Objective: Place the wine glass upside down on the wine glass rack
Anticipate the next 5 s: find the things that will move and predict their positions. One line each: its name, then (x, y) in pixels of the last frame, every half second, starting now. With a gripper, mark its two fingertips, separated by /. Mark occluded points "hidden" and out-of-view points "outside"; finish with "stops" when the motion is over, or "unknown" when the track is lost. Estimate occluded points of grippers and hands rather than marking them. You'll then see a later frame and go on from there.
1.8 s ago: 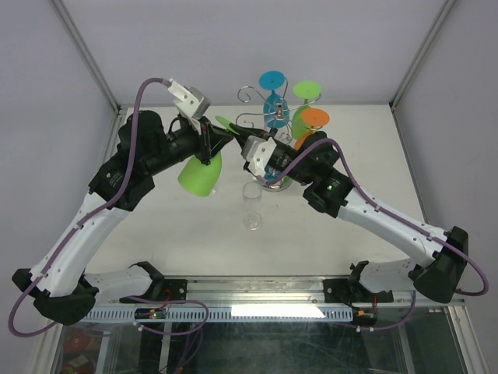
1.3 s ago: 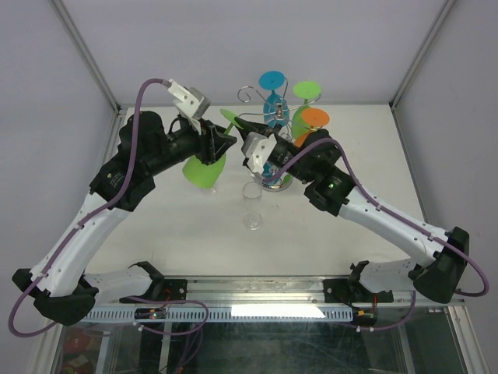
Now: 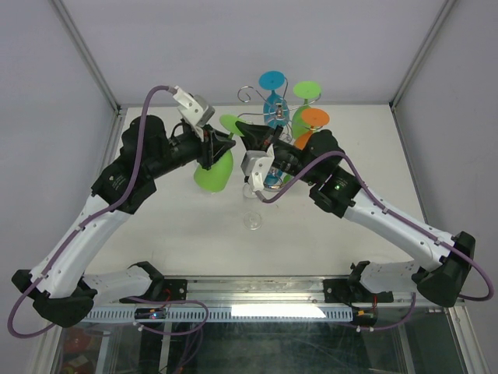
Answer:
green wine glass: (218, 158) (217, 159) (217, 160) (213, 156) (201, 139) (190, 121) (189, 112) (196, 108) (210, 110) (225, 116) (233, 119)
robot's left gripper: (232, 138)/(235, 141) (233, 140)/(235, 142) (235, 140)/(236, 141) (229, 137)/(230, 138) (209, 117)/(211, 118) (196, 98)/(198, 98) (188, 89)/(189, 90) (206, 92)/(206, 92) (214, 89)/(214, 90) (232, 100)/(232, 102) (244, 112)/(245, 113)
robot's right gripper: (234, 125)/(234, 125) (235, 127)/(235, 127) (234, 127)/(234, 127) (235, 131)/(240, 119) (241, 151)/(255, 131) (259, 154)/(279, 135) (269, 164)/(289, 144) (276, 164)/(297, 146) (275, 165)/(296, 147) (278, 163)/(301, 146) (279, 164)/(301, 147)

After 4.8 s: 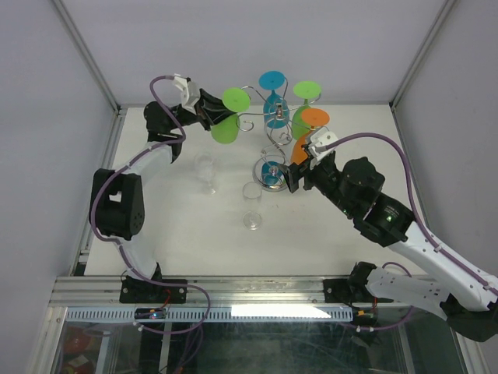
green wine glass: (229, 118) (237, 120) (243, 118) (247, 115) (249, 113) (249, 113) (249, 113) (248, 112) (248, 110) (249, 109) (252, 107)
blue wine glass: (275, 101) (275, 101) (275, 101) (276, 101) (278, 100) (278, 100) (278, 100) (280, 100) (285, 100) stops
green wine glass: (304, 111) (304, 111) (304, 111) (304, 113) (304, 114) (304, 114) (304, 114) (305, 116) (307, 122) stops
orange wine glass: (307, 139) (307, 139) (306, 139) (304, 142) (300, 144) (300, 145) (300, 145) (298, 147) (292, 151) stops
robot's left gripper: (239, 107)/(239, 108) (247, 110)/(247, 111) (253, 107)/(253, 108) (255, 103)/(255, 104) (256, 100)/(256, 101) (257, 100)/(257, 101) (257, 101)/(257, 102) (257, 101)/(257, 102) (254, 97)/(255, 98) (255, 96)/(256, 97) (259, 95)/(260, 96)
robot's right gripper: (279, 163)/(301, 146) (279, 164)/(301, 147) (279, 164)/(301, 147) (279, 164)/(301, 147) (280, 157)/(303, 141) (271, 115)/(296, 105) (269, 103)/(291, 96) (266, 105)/(279, 101) (270, 104)/(271, 104) stops

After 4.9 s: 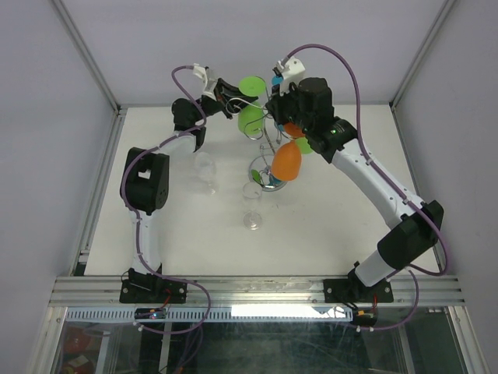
green wine glass: (251, 107) (255, 107) (259, 105) (261, 103) (258, 101) stops
robot's left gripper: (258, 95)/(259, 96) (263, 94)/(263, 95) (266, 93)/(266, 95) (265, 90)/(266, 91) (263, 85)/(263, 86) (255, 86)/(256, 87) (253, 93)/(256, 97) (235, 89)/(242, 98) (207, 92)/(219, 99) (179, 96)/(202, 100) (163, 117)/(190, 117)
robot's right gripper: (269, 104)/(271, 103) (270, 103)/(272, 102) (268, 104)/(270, 103) (268, 104)/(270, 103) (268, 104)/(270, 102) (267, 104)/(269, 102) (267, 104)/(269, 103) (267, 103)/(269, 102) (262, 108)/(271, 102) (266, 106)/(282, 97) (281, 114)/(311, 102)

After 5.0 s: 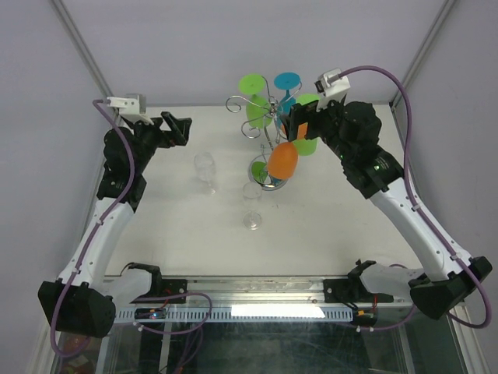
clear wine glass: (206, 171) (206, 171) (206, 171) (206, 171) (206, 171) (207, 171) (207, 170) (203, 171) (197, 172) (192, 172) (195, 156)
robot's left gripper: (163, 118)/(190, 118) (164, 139)/(191, 139) (161, 150)/(188, 149) (133, 159)/(160, 150) (117, 174)/(142, 160) (117, 175)/(143, 160) (118, 174)/(144, 160) (123, 173)/(148, 160) (126, 171)/(151, 158) (130, 166)/(154, 155) (146, 163)/(167, 154)
robot's right gripper: (282, 115)/(312, 103) (278, 124)/(308, 112) (206, 147)/(233, 126) (193, 176)/(216, 157) (189, 170)/(214, 155) (193, 169)/(217, 157) (198, 164)/(218, 155) (197, 162)/(215, 154) (192, 171)/(209, 160) (182, 169)/(199, 155) (183, 149)/(203, 134)

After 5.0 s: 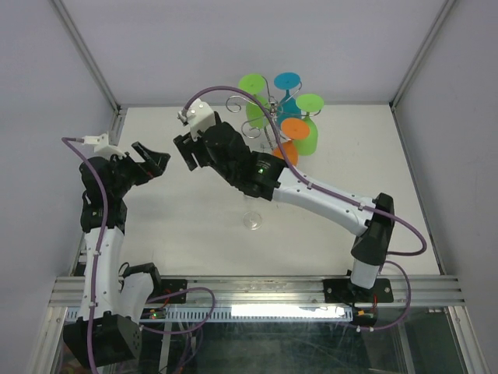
clear wine glass: (195, 155) (199, 148) (196, 141) (199, 139) (209, 146) (208, 154) (207, 161) (212, 170) (232, 176) (255, 193) (256, 205)
robot's left gripper: (147, 163)/(168, 154) (170, 157)/(182, 150) (180, 151)/(183, 150) (181, 147)/(181, 147) (184, 149)/(185, 149) (177, 152)/(177, 152) (169, 142)/(169, 143) (175, 141)/(176, 141) (200, 141)/(201, 142) (232, 151)/(232, 152) (241, 160)/(241, 161)
robot's right gripper: (183, 147)/(203, 132) (186, 142)/(207, 127) (183, 140)/(204, 126) (187, 137)/(209, 123) (194, 148)/(220, 128) (208, 153)/(234, 129) (218, 168)/(238, 144) (230, 165)/(246, 145) (235, 163)/(250, 147) (241, 172)/(253, 157) (260, 183)/(268, 164)

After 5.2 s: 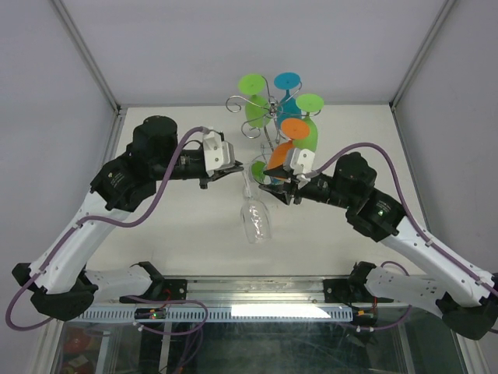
clear wine glass: (254, 211) (252, 221) (251, 232) (243, 234) (234, 229) (222, 210) (213, 202) (214, 201) stops
robot's left gripper: (244, 167)/(245, 169) (251, 184)/(251, 186) (252, 190)/(252, 191) (250, 195)/(250, 196) (239, 170)/(245, 199) (217, 163)/(230, 184) (235, 171)/(242, 180) (235, 174)/(241, 182) (235, 179)/(240, 187) (235, 183)/(236, 184) (235, 183)/(236, 184)
robot's right gripper: (259, 185)/(262, 173) (255, 191)/(258, 175) (253, 197)/(254, 186) (251, 197)/(251, 197) (250, 194)/(250, 194) (241, 165)/(241, 165) (237, 169)/(237, 169) stops

